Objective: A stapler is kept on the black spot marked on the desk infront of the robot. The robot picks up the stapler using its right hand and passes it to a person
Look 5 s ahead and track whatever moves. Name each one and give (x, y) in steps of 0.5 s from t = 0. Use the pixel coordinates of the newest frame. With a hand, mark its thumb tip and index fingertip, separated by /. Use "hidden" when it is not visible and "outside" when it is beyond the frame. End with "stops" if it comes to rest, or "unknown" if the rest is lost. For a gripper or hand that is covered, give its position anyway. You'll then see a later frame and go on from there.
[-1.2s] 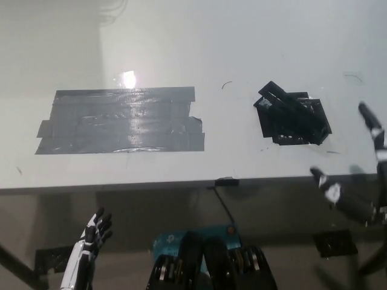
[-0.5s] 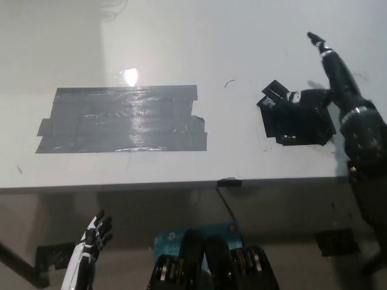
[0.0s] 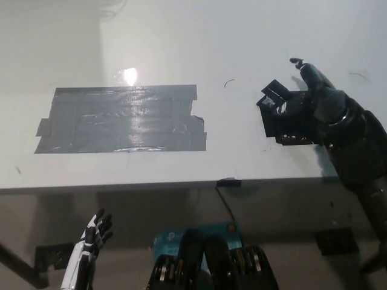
black stapler: (294, 112) (294, 111) (298, 104) (304, 101) (313, 101) (306, 99) (279, 89) (242, 47) (211, 34) (203, 62) (203, 46)
left robot hand: (91, 228)/(102, 210) (91, 227)/(102, 209) (92, 225)/(103, 206) (93, 222)/(104, 203) (93, 222)/(105, 203) (94, 223)/(106, 205) (95, 224)/(107, 207) (95, 223)/(107, 206) (95, 222)/(107, 205) (96, 221)/(108, 204) (96, 218)/(108, 200)
right robot hand: (272, 113)/(291, 60) (278, 119)/(296, 74) (281, 110)/(299, 76) (291, 102)/(307, 71) (305, 89)/(322, 74) (301, 84)/(313, 78) (278, 74)/(288, 72) (242, 31)/(253, 30) (211, 18)/(223, 13) (197, 50)/(211, 33) (191, 59)/(215, 20)
human hand: outside outside outside outside outside outside outside outside (240, 70)/(224, 109) (230, 58)/(220, 94) (217, 35)/(210, 66)

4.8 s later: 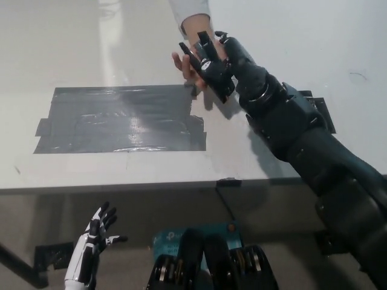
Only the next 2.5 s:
black stapler: (209, 67) (196, 24) hidden hidden hidden hidden
left robot hand: (96, 220)/(108, 202) (96, 216)/(108, 198) (97, 217)/(109, 200) (100, 218)/(111, 202) (104, 220)/(117, 203) (105, 227)/(119, 210)
right robot hand: (200, 62)/(216, 33) (185, 48)/(217, 6) (207, 37)/(234, 5) (247, 136)/(265, 58) (263, 233)/(288, 156) (273, 269)/(301, 201)
human hand: (226, 56)/(218, 88) (209, 13)/(203, 43) outside outside outside outside

